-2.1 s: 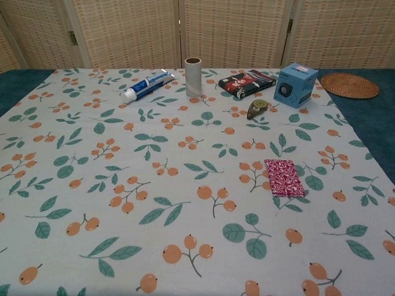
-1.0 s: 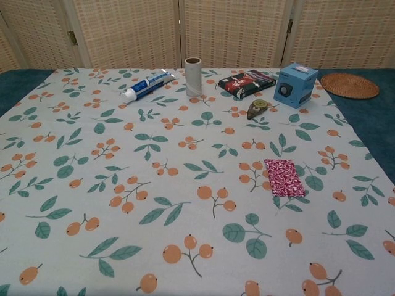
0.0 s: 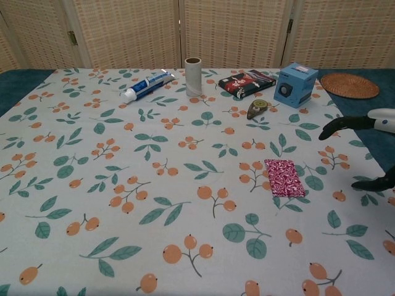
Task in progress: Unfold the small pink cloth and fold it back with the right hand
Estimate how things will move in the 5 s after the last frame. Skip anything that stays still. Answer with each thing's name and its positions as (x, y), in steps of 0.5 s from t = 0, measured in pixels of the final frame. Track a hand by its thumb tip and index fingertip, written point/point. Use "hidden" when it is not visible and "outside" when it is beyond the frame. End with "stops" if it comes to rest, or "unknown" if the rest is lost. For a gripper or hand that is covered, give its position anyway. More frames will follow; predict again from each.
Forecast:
pink patterned cloth piece: (285, 178) (285, 178) (285, 178) (287, 178) (304, 177) (323, 176) (323, 176) (323, 176) (328, 176) (338, 174) (338, 174)
pink patterned cloth piece: (285, 178) (285, 178) (285, 178) (286, 178) (295, 178) (304, 178) (304, 178) (305, 178) (308, 179) stops
right robot hand: (352, 186)/(320, 138) (307, 169)/(301, 158) (290, 172)/(289, 169) (279, 179)/(280, 177) (297, 179)/(298, 177) (330, 177)/(330, 174) (322, 175)/(322, 173) (305, 181)/(305, 177) (315, 181)/(315, 178) (334, 172)/(334, 170) (305, 162)/(309, 160)

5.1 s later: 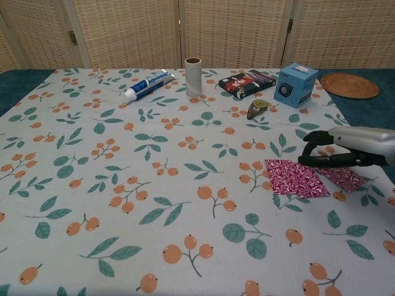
pink patterned cloth piece: (308, 179) (309, 180) (312, 186) (315, 194) (315, 197) (315, 197) (317, 199) (333, 213) (340, 218) stops
right robot hand: (299, 160)/(304, 158) (295, 162)/(301, 160) (305, 176)/(308, 173) (318, 190)/(318, 185) (328, 189)/(324, 180) (299, 179)/(301, 175) (299, 182)/(302, 178) (314, 197)/(314, 191) (329, 184)/(326, 176) (331, 179)/(321, 157) (316, 185)/(305, 152)

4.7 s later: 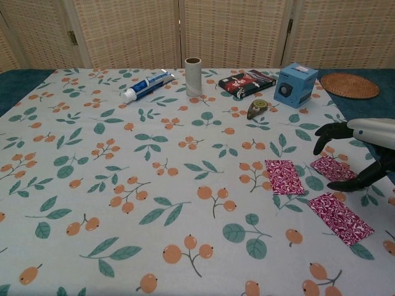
pink patterned cloth piece: (285, 178) (285, 178) (285, 178) (285, 178) (285, 178) (284, 176) (287, 167) (306, 160) (331, 164) (338, 171) (337, 173)
right robot hand: (328, 186)/(315, 154) (308, 185)/(298, 151) (293, 187)/(284, 148) (287, 192)/(277, 153) (286, 195)/(276, 156) (284, 195)/(276, 158) (291, 184)/(280, 149) (315, 176)/(295, 141) (345, 179)/(316, 145) (352, 186)/(320, 154) (351, 189)/(318, 155)

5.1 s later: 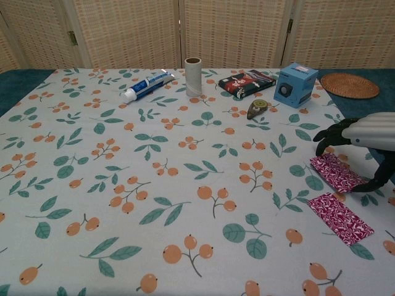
pink patterned cloth piece: (340, 218) (340, 218) (340, 218) (340, 218) (340, 218) (340, 218) (339, 217) (340, 200) (340, 176) (335, 169) (336, 171)
right robot hand: (351, 190)/(318, 155) (357, 187)/(318, 148) (356, 212)/(311, 165) (359, 242)/(310, 191) (357, 245)/(310, 195) (355, 244)/(312, 195) (355, 240)/(316, 194) (354, 218)/(324, 180) (353, 192)/(329, 160) (346, 183)/(322, 153) (349, 188)/(317, 152)

